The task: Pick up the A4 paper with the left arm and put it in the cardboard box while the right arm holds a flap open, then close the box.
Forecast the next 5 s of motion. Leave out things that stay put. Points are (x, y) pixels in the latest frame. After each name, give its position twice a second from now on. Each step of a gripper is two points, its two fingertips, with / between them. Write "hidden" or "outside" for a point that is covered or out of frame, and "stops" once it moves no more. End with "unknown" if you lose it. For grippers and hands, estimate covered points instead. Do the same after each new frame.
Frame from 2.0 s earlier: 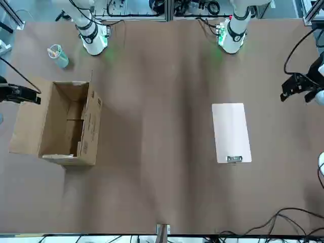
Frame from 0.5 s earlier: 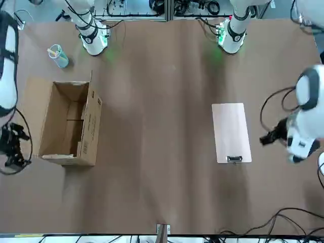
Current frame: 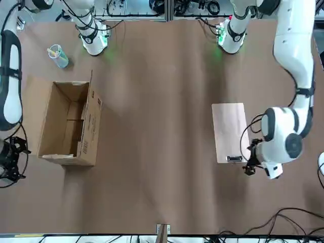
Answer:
cardboard box: (60, 121) (60, 121) (60, 121) (59, 122) (58, 124) (72, 124) (98, 121) (123, 117) (138, 119) (151, 112) (152, 112)
white A4 paper clipboard: (231, 133) (231, 133) (231, 133) (231, 133) (232, 135) (232, 136) (233, 136) (233, 138) (236, 140) (242, 136) (251, 127)
left gripper: (25, 177)/(30, 152) (35, 175)/(39, 151) (41, 171)/(44, 149) (44, 164)/(44, 155) (44, 163)/(44, 160) (62, 162)/(62, 160) (84, 158)/(84, 155) (105, 152)/(106, 149) (116, 151)/(118, 148) (133, 149)/(135, 146) (133, 153)/(135, 150)
right gripper: (248, 174)/(246, 168) (239, 177)/(227, 159) (239, 176)/(227, 159) (239, 174)/(228, 160) (236, 168)/(228, 162) (236, 168)/(228, 162) (235, 168)/(227, 162) (235, 169)/(228, 164) (241, 170)/(233, 165) (247, 166)/(239, 161) (253, 158)/(246, 153)

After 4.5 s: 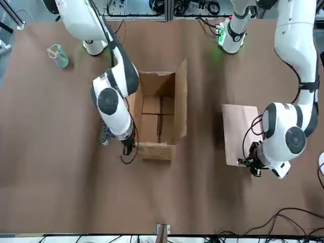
white A4 paper clipboard: (242, 136) (251, 127) (259, 117) (261, 106) (247, 94) (224, 84) (199, 75) (175, 79) (162, 95) (161, 108) (160, 109)
left gripper: (133, 149)/(135, 146) (133, 153)/(135, 150) (132, 157)/(135, 154) (134, 155)/(136, 153) (121, 148)/(124, 145) (85, 141)/(88, 137) (53, 128)/(55, 123) (44, 121)/(45, 115) (44, 119)/(45, 113) (42, 120)/(43, 113) (40, 123)/(42, 117)
right gripper: (247, 166)/(239, 161) (253, 158)/(246, 153) (260, 149)/(252, 144) (260, 138)/(253, 133) (247, 125)/(240, 120) (224, 114)/(216, 110) (198, 103)/(190, 98) (175, 104)/(168, 100) (161, 120)/(153, 115) (160, 134)/(153, 130) (159, 136)/(152, 132)

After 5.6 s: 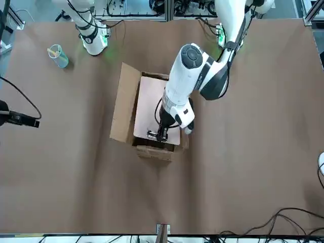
white A4 paper clipboard: (159, 110) (158, 111) (157, 111) (157, 111) (157, 113) (159, 121) stops
left gripper: (38, 128)/(39, 121) (40, 124)/(41, 117) (42, 119)/(43, 113) (44, 113)/(46, 107) (47, 110)/(48, 104) (47, 110)/(48, 104) (48, 107)/(50, 101) (61, 99)/(62, 93) (79, 97)/(80, 90) (96, 99)/(97, 92) (114, 100)/(114, 93)
right gripper: (158, 138)/(151, 134) (157, 137)/(150, 133) (155, 136)/(149, 132) (155, 136)/(149, 132) (155, 135)/(149, 132) (158, 138)/(154, 137) (171, 140)/(167, 138) (206, 143)/(201, 138) (210, 148)/(205, 141) (189, 147)/(185, 141) (173, 141)/(169, 138)

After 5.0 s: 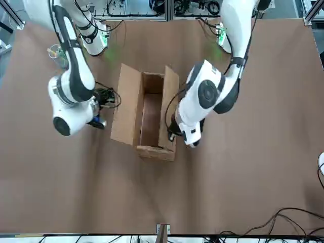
cardboard box: (148, 112) (149, 113) (151, 114) (154, 115) (156, 116) (157, 116) (157, 117) (157, 117) stops
left gripper: (114, 100)/(114, 93) (119, 98)/(119, 91) (128, 95)/(127, 87) (140, 98)/(139, 89) (152, 100)/(151, 92) (157, 101)/(156, 94) (158, 104)/(157, 97) (158, 108)/(158, 101) (151, 110)/(152, 103) (131, 113)/(134, 106) (82, 114)/(86, 107)
right gripper: (173, 141)/(169, 138) (162, 142)/(158, 140) (164, 146)/(160, 143) (187, 150)/(184, 146) (210, 154)/(207, 149) (235, 155)/(232, 149) (252, 153)/(250, 144) (259, 143)/(257, 132) (261, 130)/(261, 118) (260, 119)/(260, 107) (263, 114)/(263, 101)

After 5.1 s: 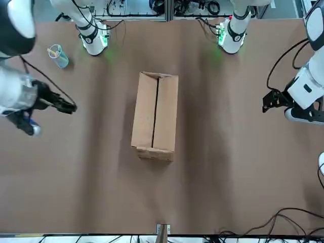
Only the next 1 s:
left gripper: (72, 114)/(76, 107) (42, 111)/(44, 105) (37, 102)/(39, 96)

